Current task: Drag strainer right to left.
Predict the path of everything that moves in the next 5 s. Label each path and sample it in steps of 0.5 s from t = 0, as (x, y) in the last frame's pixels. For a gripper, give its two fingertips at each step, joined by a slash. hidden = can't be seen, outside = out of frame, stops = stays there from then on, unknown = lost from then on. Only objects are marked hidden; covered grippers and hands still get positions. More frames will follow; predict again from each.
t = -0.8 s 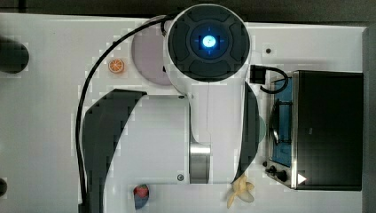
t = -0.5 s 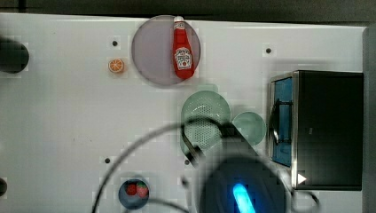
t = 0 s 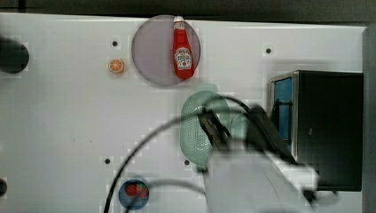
green oval strainer: (205, 128) (205, 128) (202, 128) (199, 128) (191, 128) (176, 128) (160, 128) (138, 128) (116, 127) (97, 128) (83, 130)
gripper: (234, 156)/(210, 120) (200, 147)/(189, 122) (192, 146)/(188, 122) (190, 134)/(187, 110) (177, 140)/(173, 117) (160, 140)/(157, 117) (139, 134)/(140, 111) (116, 134)/(117, 110) (95, 135)/(95, 111) (77, 137)/(79, 112) (71, 134)/(73, 111)

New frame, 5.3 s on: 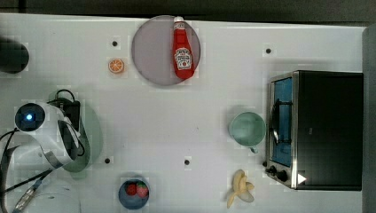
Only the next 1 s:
green oval strainer: (75, 130) (92, 129) (92, 129)
gripper: (68, 137)/(69, 113) (75, 140)/(70, 115) (148, 102)/(130, 64)

